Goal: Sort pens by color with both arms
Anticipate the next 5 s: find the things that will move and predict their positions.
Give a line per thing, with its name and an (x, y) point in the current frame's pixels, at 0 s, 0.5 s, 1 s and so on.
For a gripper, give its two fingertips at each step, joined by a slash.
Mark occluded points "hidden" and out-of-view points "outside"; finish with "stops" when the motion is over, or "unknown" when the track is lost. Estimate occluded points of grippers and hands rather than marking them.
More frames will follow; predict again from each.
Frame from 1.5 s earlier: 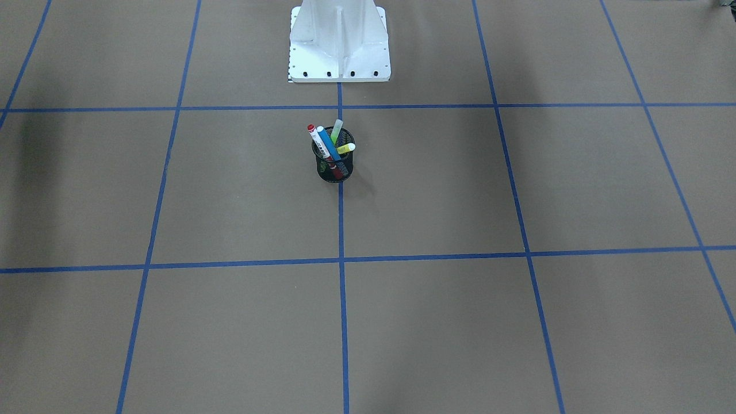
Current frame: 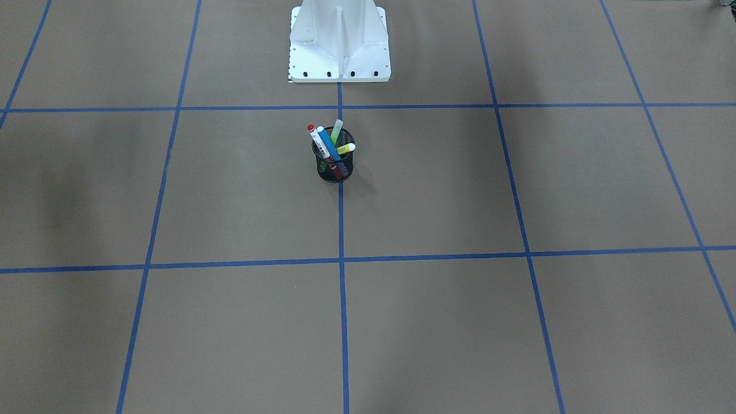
robot's right gripper: outside (36, 239)/outside (118, 222)/(72, 216) (193, 203)/(152, 193) (244, 188)/(207, 176) (290, 166)/(256, 151) (317, 155)/(284, 139) (320, 145)/(290, 125) (323, 133)/(297, 109) (329, 127)/(304, 103) (333, 126)/(311, 100)

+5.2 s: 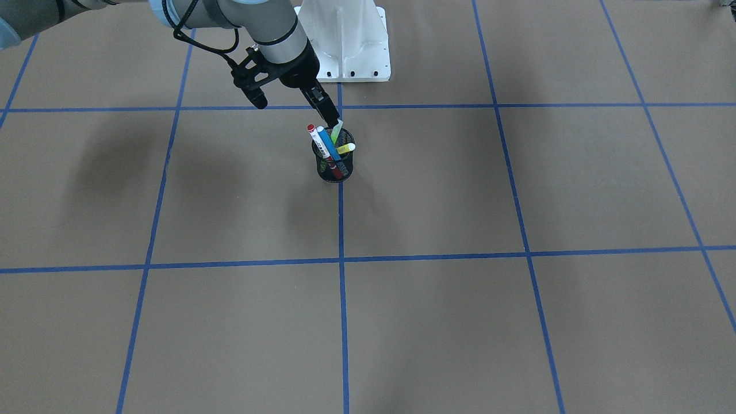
robot's right gripper: (334, 126)/(313, 100) (335, 125)/(318, 102) (336, 125)/(322, 106) (333, 132)/(319, 114) (333, 133)/(320, 115) (337, 131)/(325, 115) (336, 132)/(324, 116) (335, 137)/(323, 121) (334, 138)/(323, 122) stops

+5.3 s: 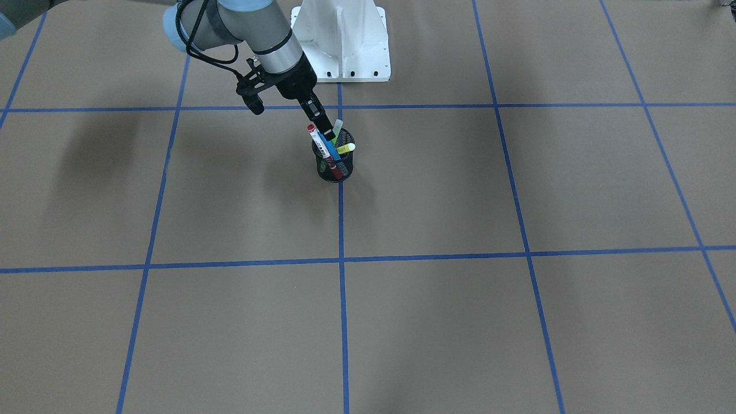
blue highlighter pen: (333, 151) (333, 151) (334, 151) (335, 151) (336, 151) (335, 150) (330, 141) (323, 134) (306, 133) (289, 132) (265, 168)
robot's right gripper: (332, 140)/(324, 128) (331, 139)/(325, 131) (329, 139)/(325, 133) (329, 139)/(326, 134) (328, 139)/(326, 134) (329, 137)/(327, 133) (328, 127)/(325, 123) (311, 115)/(309, 110) (291, 109)/(289, 104) (277, 102)/(274, 99) (259, 137)/(254, 136)

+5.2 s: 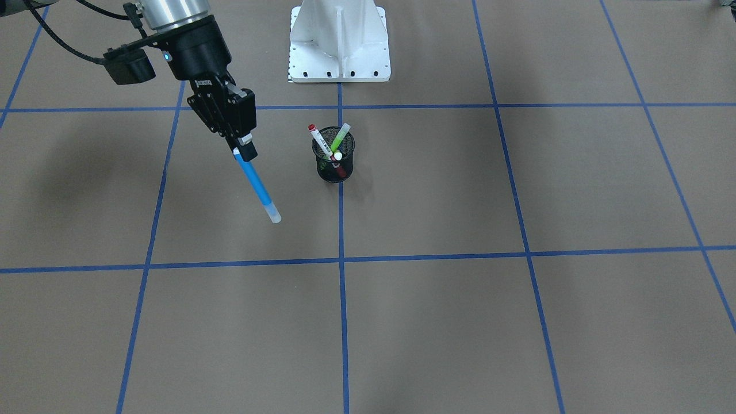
blue highlighter pen: (256, 185) (262, 214) (267, 242) (273, 247) (279, 244) (287, 240) (295, 236) stops
robot's left gripper: outside outside outside outside outside outside outside/(735, 88) outside/(701, 103) (663, 101)/(628, 105) (541, 97)/(503, 106) (462, 119)/(418, 129)
robot's right gripper: (252, 158)/(246, 157) (244, 213)/(235, 212) (270, 226)/(260, 225) (276, 228)/(267, 227) (280, 227)/(270, 226) (285, 225)/(267, 224) (292, 214)/(246, 214) (263, 205)/(214, 207) (255, 199)/(205, 202) (238, 206)/(186, 210) (215, 209)/(163, 215)

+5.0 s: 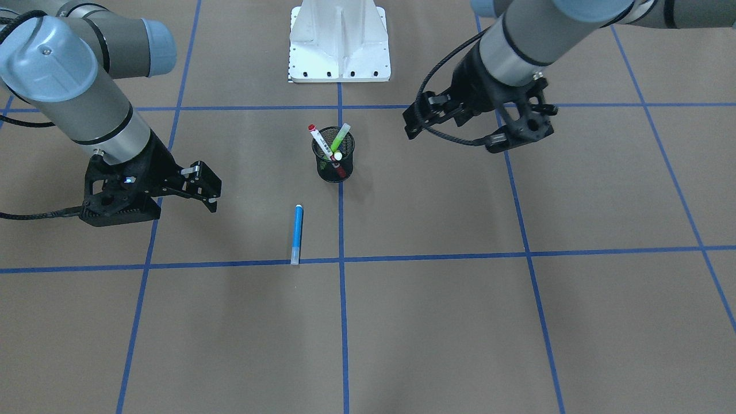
robot's left gripper: (455, 122)/(411, 133) (393, 144)/(346, 155) (375, 139)/(330, 148) (359, 122)/(316, 133) (345, 121)/(306, 138) (339, 133)/(303, 151) (331, 125)/(296, 143) (327, 126)/(298, 141) stops

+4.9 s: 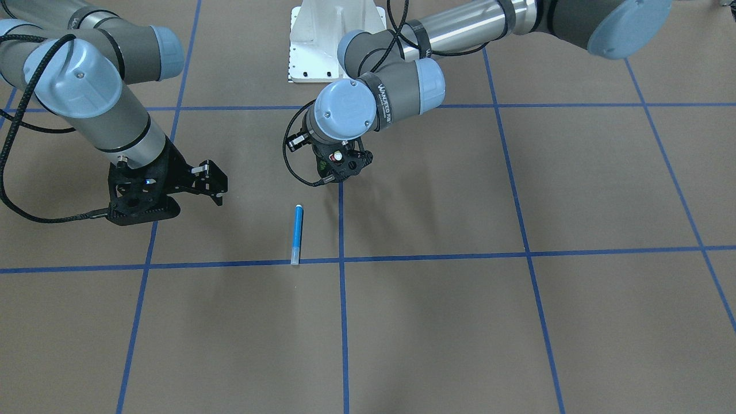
red and white marker: (328, 152) (328, 152) (328, 152) (328, 148) (328, 144) (327, 137) (329, 145) (335, 162) (340, 181) (334, 214) (329, 246)
robot's left gripper: (323, 127)/(301, 138) (322, 127)/(304, 136) (322, 126)/(308, 134) (321, 127)/(309, 133) (318, 122)/(311, 125) (314, 103)/(306, 106) (307, 74)/(298, 77) (320, 93)/(311, 95) (341, 145)/(332, 145) (348, 210)/(339, 210) (340, 232)/(331, 232)

